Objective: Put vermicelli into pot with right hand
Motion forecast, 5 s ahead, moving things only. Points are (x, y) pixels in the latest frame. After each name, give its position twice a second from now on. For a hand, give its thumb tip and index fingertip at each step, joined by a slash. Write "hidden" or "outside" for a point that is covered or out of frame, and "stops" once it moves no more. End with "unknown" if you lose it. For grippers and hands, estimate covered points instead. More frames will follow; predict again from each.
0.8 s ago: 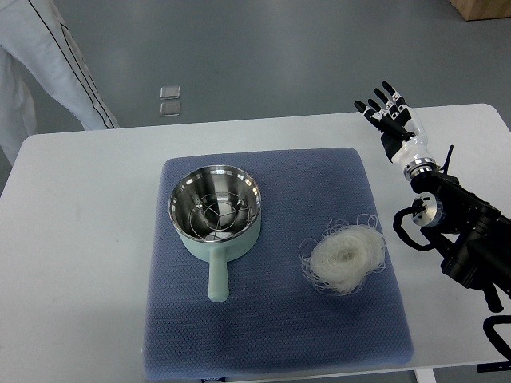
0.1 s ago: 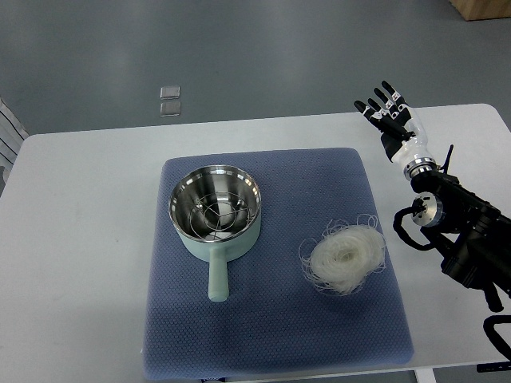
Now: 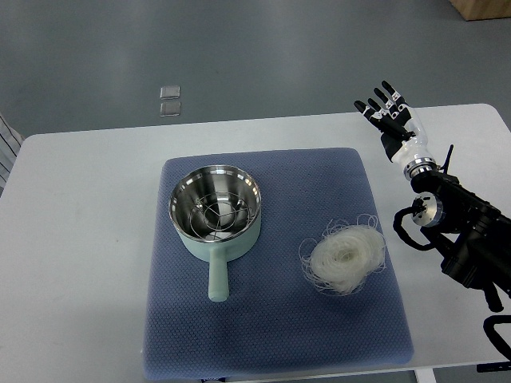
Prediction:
white vermicelli bundle: (346, 258) (346, 258) (346, 258) (346, 258) (346, 258) (346, 258) (344, 259) (341, 261) (339, 246) (324, 188) (283, 166)
black and white robot hand: (358, 105)/(384, 82) (358, 104)/(384, 81) (352, 92)/(378, 61) (366, 156)/(345, 117) (379, 216)/(319, 174) (384, 255)/(320, 227) (373, 273)/(316, 245) (359, 277)/(318, 251) (346, 261)/(316, 239) (326, 200)/(299, 180) (288, 177)/(256, 156)

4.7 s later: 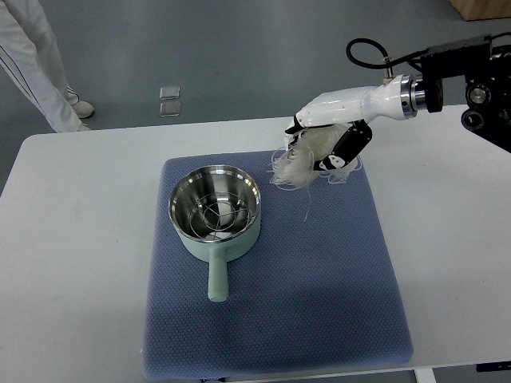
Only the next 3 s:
white vermicelli bundle: (315, 155) (261, 173) (208, 192) (204, 205) stops
black and white robot hand: (316, 167)/(287, 145) (268, 184)/(235, 164) (219, 202)/(182, 183) (219, 195)/(167, 160) (227, 128)/(188, 66) (275, 87)/(286, 31) (332, 100)/(357, 76)

